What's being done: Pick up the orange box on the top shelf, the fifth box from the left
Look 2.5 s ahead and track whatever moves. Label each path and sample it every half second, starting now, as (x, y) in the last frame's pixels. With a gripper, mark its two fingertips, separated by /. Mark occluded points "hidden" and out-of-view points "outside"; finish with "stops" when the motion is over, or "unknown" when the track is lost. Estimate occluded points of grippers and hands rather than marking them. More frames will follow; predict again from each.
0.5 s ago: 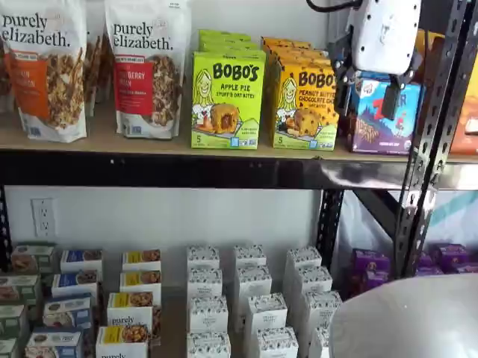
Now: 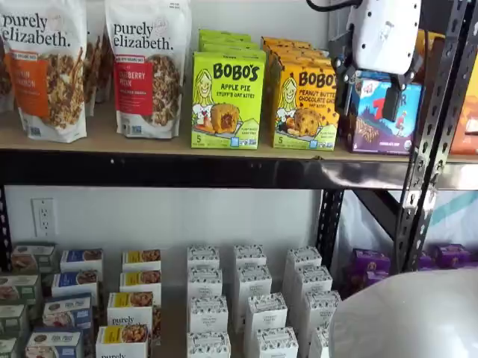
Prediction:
white gripper with black fingers: (341, 113)/(390, 120) (334, 106)/(381, 110) (323, 90)/(367, 92) (315, 74)/(356, 77) stops

